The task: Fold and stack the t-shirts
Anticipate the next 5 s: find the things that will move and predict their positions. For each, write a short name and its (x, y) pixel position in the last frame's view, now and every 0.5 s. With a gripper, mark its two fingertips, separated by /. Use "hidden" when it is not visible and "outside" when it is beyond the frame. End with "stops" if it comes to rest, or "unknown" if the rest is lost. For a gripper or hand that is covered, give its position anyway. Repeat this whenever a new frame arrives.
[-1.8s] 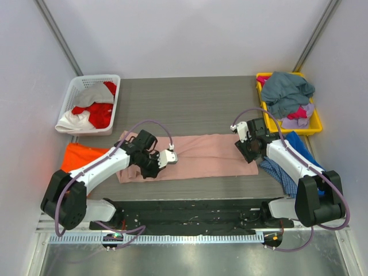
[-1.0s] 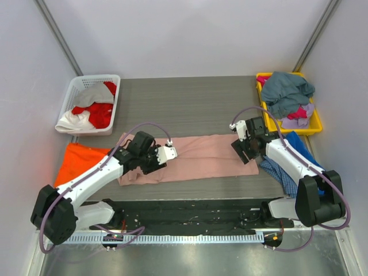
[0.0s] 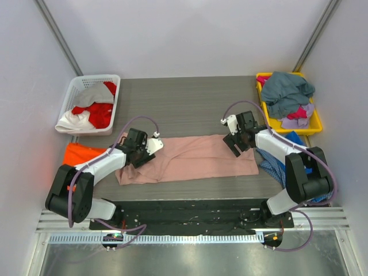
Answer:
pink t-shirt: (187, 159) (188, 153) (188, 148) (191, 147) (184, 143) (182, 139) stops
robot's left gripper: (134, 152)/(140, 161) (134, 141)/(140, 151) (141, 117)/(148, 124) (153, 100)/(160, 107) (162, 93)/(168, 101) (172, 87)/(179, 96) (175, 86)/(183, 97) (156, 78)/(169, 93) (152, 149)/(158, 164) (150, 174)/(154, 189) (154, 180)/(157, 193)
robot's right gripper: (236, 153)/(248, 143) (234, 155)/(245, 144) (229, 163)/(238, 150) (215, 174)/(220, 158) (196, 178)/(198, 162) (180, 179)/(181, 163) (183, 178)/(184, 160) (194, 164)/(200, 145) (208, 177)/(214, 159) (209, 185)/(213, 168) (206, 189)/(209, 172)

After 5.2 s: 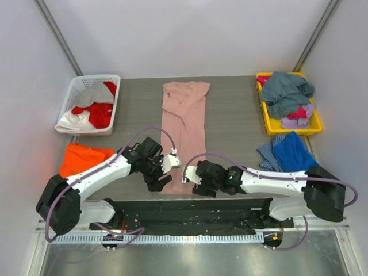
robot's left gripper: (157, 177)/(161, 190) (159, 166)/(166, 175) (154, 162)/(161, 172) (152, 186)/(152, 198) (156, 185)/(157, 195) (157, 184)/(160, 192) (159, 185)/(162, 194) (159, 185)/(162, 191) (160, 187)/(160, 187) (163, 187)/(163, 187) (163, 186)/(163, 186)
robot's right gripper: (206, 188)/(209, 171) (206, 188)/(209, 171) (205, 187)/(208, 170) (205, 187)/(209, 170) (205, 186)/(208, 169) (204, 184)/(207, 167) (204, 184)/(207, 167) (204, 184)/(207, 167) (204, 184)/(207, 167) (203, 190)/(205, 173) (203, 197)/(203, 180)

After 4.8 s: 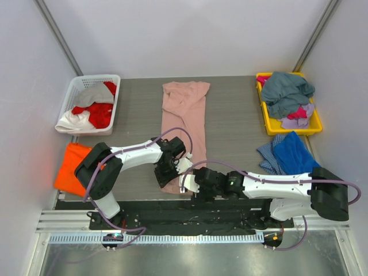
pink t-shirt: (183, 138) (183, 138) (183, 138) (184, 137) (184, 135) (184, 129) (184, 122) (184, 119) stops
robot's left gripper: (163, 186)/(163, 187) (164, 184)/(164, 185) (164, 185)/(164, 185) (163, 184)/(163, 185) (164, 176)/(165, 176) (160, 165)/(160, 166) (165, 146)/(166, 146) (166, 128)/(166, 128) (166, 128)/(166, 128) (164, 127)/(165, 127) (162, 114)/(165, 118)
robot's right gripper: (203, 195)/(204, 178) (203, 196)/(204, 180) (203, 195)/(202, 181) (202, 188)/(202, 187) (199, 180)/(199, 180) (204, 162)/(204, 162) (202, 146)/(202, 146) (201, 134)/(201, 134) (199, 128)/(199, 128) (201, 122)/(201, 120) (201, 118)/(203, 114)

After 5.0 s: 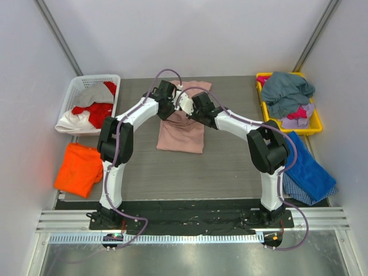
robot's left gripper: (162, 114)/(165, 118) (160, 105)/(163, 108) (161, 117)/(165, 121) (168, 126)/(171, 129) (170, 123)/(173, 126) (170, 117)/(172, 120) (167, 118)/(169, 120) (164, 117)/(166, 118) (161, 115)/(163, 117) (159, 115)/(162, 118) (159, 137)/(164, 142)
robot's right gripper: (201, 118)/(203, 114) (204, 122)/(206, 118) (200, 127)/(202, 123) (200, 129)/(202, 125) (200, 128)/(202, 124) (199, 129)/(201, 125) (195, 126)/(197, 122) (197, 124)/(199, 121) (199, 123)/(201, 120) (201, 124)/(203, 120) (200, 152)/(204, 141)

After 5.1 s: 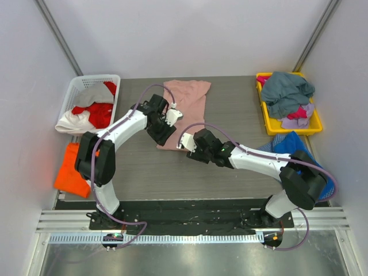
pink t-shirt: (183, 116) (183, 116) (183, 116) (184, 116) (184, 116) (184, 115) (182, 120) (183, 135) (183, 134) (184, 131) (184, 129)
robot's left gripper: (158, 139)/(164, 145) (157, 144)/(163, 150) (156, 144)/(162, 150) (157, 142)/(163, 149) (158, 142)/(163, 147) (161, 144)/(161, 145) (161, 152)/(161, 153) (156, 168)/(156, 169) (154, 168)/(155, 169) (156, 156)/(157, 157) (161, 131)/(161, 132)
robot's right gripper: (201, 154)/(205, 143) (202, 157)/(205, 146) (201, 157)/(205, 147) (199, 156)/(203, 145) (201, 154)/(203, 146) (201, 151)/(201, 151) (201, 155)/(201, 155) (197, 178)/(197, 178) (196, 176)/(196, 176) (200, 151)/(200, 151) (202, 135)/(202, 135)

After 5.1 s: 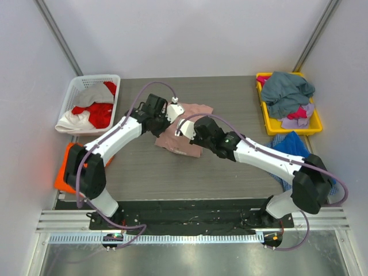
pink t-shirt: (184, 129) (183, 125) (182, 121) (183, 117) (184, 113) (186, 111) (189, 111) stops
robot's left gripper: (161, 130)/(162, 131) (164, 118)/(165, 119) (168, 106)/(169, 107) (170, 100)/(171, 101) (172, 95)/(172, 96) (173, 93)/(174, 94) (175, 89)/(179, 94) (173, 82)/(181, 91) (172, 94)/(180, 103) (171, 93)/(179, 102) (167, 93)/(175, 103)
robot's right gripper: (202, 134)/(202, 134) (205, 122)/(205, 122) (205, 115)/(205, 115) (208, 113)/(208, 113) (210, 111)/(210, 111) (212, 108)/(212, 108) (215, 107)/(215, 107) (214, 111)/(217, 105) (212, 113)/(217, 105) (211, 119)/(217, 111) (214, 116)/(220, 108)

